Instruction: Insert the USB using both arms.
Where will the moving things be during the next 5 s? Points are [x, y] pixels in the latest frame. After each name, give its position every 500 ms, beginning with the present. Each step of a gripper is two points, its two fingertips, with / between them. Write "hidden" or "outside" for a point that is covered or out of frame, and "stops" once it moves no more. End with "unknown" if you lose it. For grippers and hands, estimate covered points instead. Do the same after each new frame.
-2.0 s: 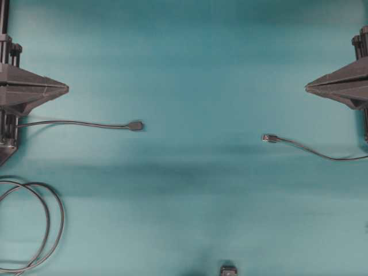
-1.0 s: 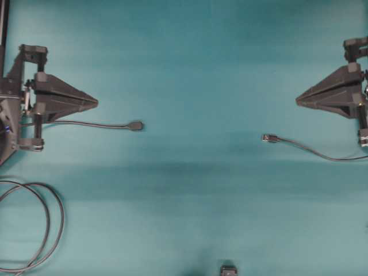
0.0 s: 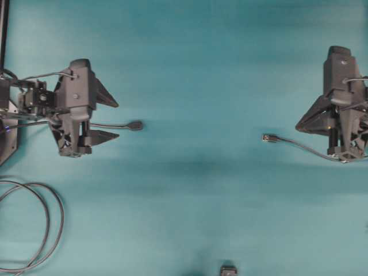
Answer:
silver-tipped USB plug cable end: [270, 138] [270, 138] [270, 138] [270, 138] [270, 138] [270, 138] [270, 138] hidden [272, 147] [269, 151] hidden
left gripper: [118, 106]/[119, 136] [125, 109]/[127, 138] [127, 110]/[128, 138] [126, 110]/[127, 139] [125, 110]/[127, 139] [125, 110]/[127, 138] [125, 111]/[126, 137] [130, 114]/[132, 139] [134, 115]/[135, 138] [135, 118]/[136, 135] [136, 121]/[137, 132]
right gripper: [296, 126]/[296, 129] [291, 120]/[289, 142] [283, 121]/[282, 145] [272, 125]/[270, 148] [271, 126]/[269, 146] [271, 131]/[270, 145] [272, 133]/[270, 144] [275, 138]/[273, 145] [274, 144]/[273, 151] [271, 148]/[270, 155] [271, 144]/[270, 151]

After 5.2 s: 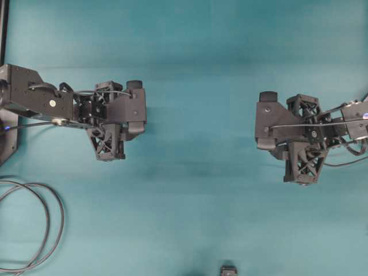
black USB socket cable end: hidden [133, 132] [125, 131] [125, 131] [151, 126] [179, 118] [192, 119] [204, 119] [212, 120] [214, 121] [216, 122]
silver-tipped USB plug cable end: hidden [269, 126] [269, 100] [271, 76] [268, 73] [256, 84] [250, 92] [244, 100] [239, 106] [237, 108] [235, 111]
left gripper: [137, 122]/[137, 131] [135, 127]/[135, 135] [125, 130]/[124, 136] [124, 130]/[123, 136] [149, 125]/[149, 128] [177, 117]/[177, 120] [190, 118]/[189, 121] [202, 118]/[201, 122] [210, 119]/[210, 122] [212, 120]/[212, 123] [215, 121]/[214, 124]
right gripper: [271, 143]/[270, 150] [270, 127]/[269, 134] [270, 96]/[269, 103] [273, 71]/[272, 77] [273, 68]/[270, 73] [261, 79]/[259, 84] [255, 87]/[253, 91] [248, 95]/[246, 99] [243, 101]/[241, 105] [240, 104]/[238, 108] [238, 106]/[236, 110]

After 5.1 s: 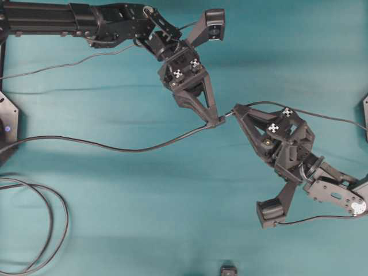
black USB socket cable end: [217, 122] [217, 121] [217, 120] [217, 120] [217, 120] [219, 120] [220, 120] [220, 118] [222, 115] [223, 112] [217, 117]
left gripper: [215, 121]/[214, 124] [215, 120]/[215, 123] [215, 119]/[215, 123] [216, 118]/[215, 122] [216, 119]/[216, 122] [218, 119]/[218, 122] [221, 118]/[220, 122] [223, 117]/[222, 120] [225, 113]/[224, 117] [227, 110]/[227, 113] [220, 114]/[219, 119]
right gripper: [237, 107]/[235, 111] [238, 107]/[235, 111] [238, 108]/[236, 112] [238, 108]/[236, 112] [238, 108]/[236, 112] [236, 110]/[234, 114] [234, 110]/[232, 115] [234, 112]/[232, 119] [234, 115]/[232, 126] [234, 117]/[233, 133] [251, 110]/[244, 131]

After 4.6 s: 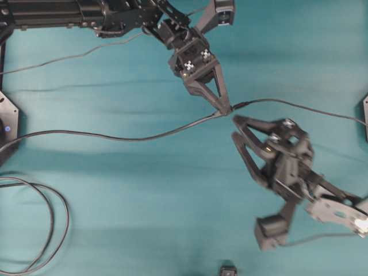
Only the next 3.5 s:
black USB socket cable end: [224, 112] [215, 119] [206, 126] [200, 129] [202, 131] stops
silver-tipped USB plug cable end: [237, 106] [228, 115] [219, 123] [211, 127] stops
left gripper: [228, 109]/[227, 113] [217, 116]/[217, 121] [206, 123]/[206, 129] [201, 125]/[201, 132] [200, 123]/[202, 136] [175, 106]/[177, 128] [143, 86]/[144, 116] [116, 70]/[117, 106]
right gripper: [234, 118]/[233, 135] [257, 107]/[248, 130] [279, 97]/[263, 125] [287, 88]/[269, 118] [293, 80]/[274, 110] [312, 66]/[296, 95] [334, 50]/[323, 79] [352, 37]/[345, 66]

